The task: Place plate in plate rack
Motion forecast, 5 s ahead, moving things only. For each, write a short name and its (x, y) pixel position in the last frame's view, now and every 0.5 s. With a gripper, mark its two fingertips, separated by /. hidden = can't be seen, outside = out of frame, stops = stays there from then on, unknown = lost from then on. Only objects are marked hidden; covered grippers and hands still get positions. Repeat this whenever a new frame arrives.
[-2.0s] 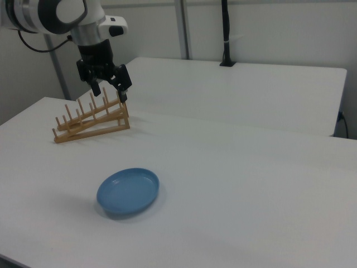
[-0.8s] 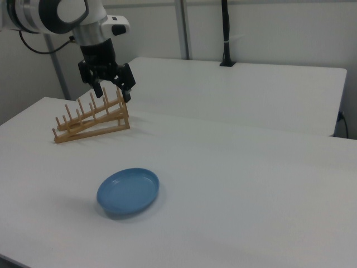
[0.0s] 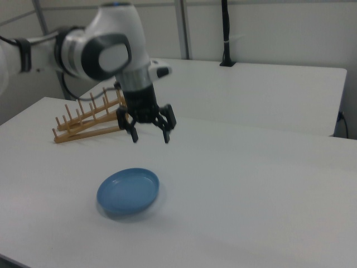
blue plate: (128, 191) (128, 191) (128, 191) (128, 191) (129, 176) (129, 153) (130, 130) (117, 110) (101, 91) (85, 72) (85, 73)
gripper: (167, 142)/(138, 142) (174, 174)/(149, 171) (170, 182)/(150, 178) (166, 187)/(149, 183) (162, 188)/(155, 186) (161, 178)/(160, 178) (154, 133)/(153, 133) (127, 86)/(126, 85) (108, 75)/(107, 74) (92, 74)/(91, 74) (90, 74)/(89, 73)

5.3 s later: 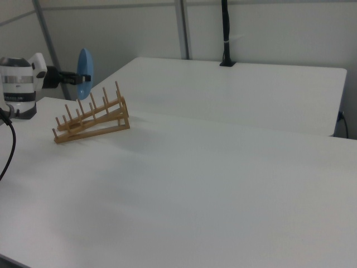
blue plate: (85, 74) (84, 77) (83, 81) (82, 84) (82, 88) (81, 87) (80, 86) stops
gripper: (90, 78)/(89, 78) (87, 82)/(86, 82) (87, 85)/(86, 85) (88, 90)/(87, 90) (86, 92)/(85, 92) (84, 95)/(84, 94) (82, 97)/(81, 96) (79, 97)/(79, 96) (79, 96)/(79, 95) (79, 95)/(79, 95) (82, 96)/(82, 95)

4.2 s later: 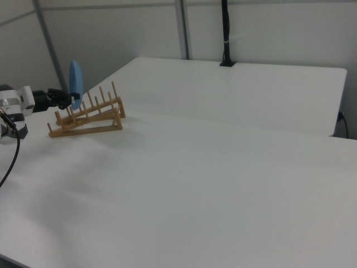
blue plate: (76, 85) (77, 86) (79, 86) (79, 88) (77, 90) (74, 93) (71, 95) (72, 94) (75, 89) (78, 84) (79, 83)
gripper: (79, 96)/(79, 95) (81, 95)/(81, 94) (82, 96)/(82, 96) (84, 100)/(83, 99) (82, 105)/(82, 104) (78, 108)/(77, 107) (71, 109)/(71, 108) (72, 109)/(72, 108) (74, 104)/(74, 104) (77, 98)/(76, 97) (76, 100)/(76, 99)

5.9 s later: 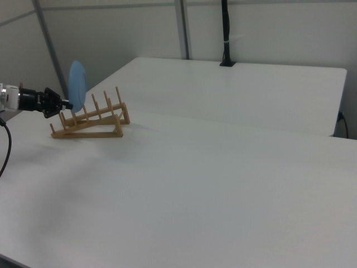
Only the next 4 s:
blue plate: (77, 87) (79, 92) (81, 98) stops
gripper: (73, 106)/(73, 105) (75, 114)/(75, 113) (76, 120)/(76, 116) (71, 123)/(72, 105) (60, 102)/(64, 85) (61, 83)/(61, 69) (80, 91)/(72, 82) (114, 94)/(94, 86) (117, 96)/(95, 88)

